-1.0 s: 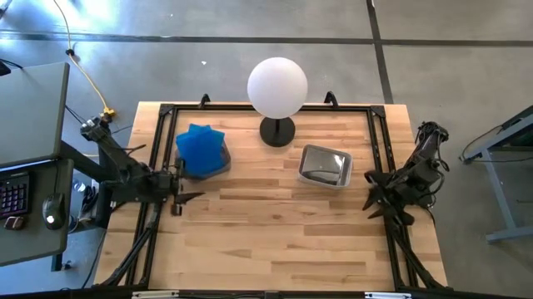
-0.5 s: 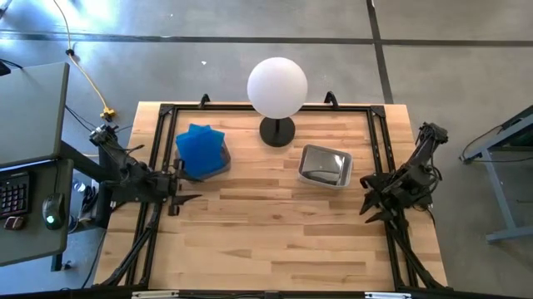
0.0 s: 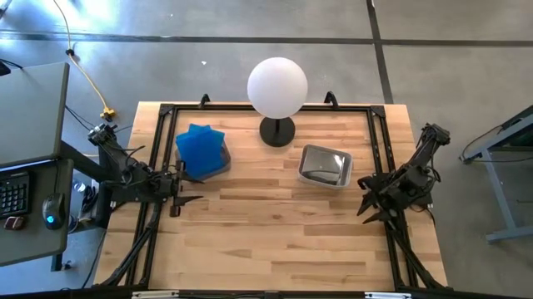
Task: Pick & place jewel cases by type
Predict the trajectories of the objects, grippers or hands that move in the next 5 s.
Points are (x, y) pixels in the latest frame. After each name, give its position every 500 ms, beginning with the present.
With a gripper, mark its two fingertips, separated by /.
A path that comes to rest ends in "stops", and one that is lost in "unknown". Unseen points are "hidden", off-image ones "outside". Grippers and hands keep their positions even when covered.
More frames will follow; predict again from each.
robot's right gripper: (365, 224)/(360, 217) (357, 217)/(352, 210) stops

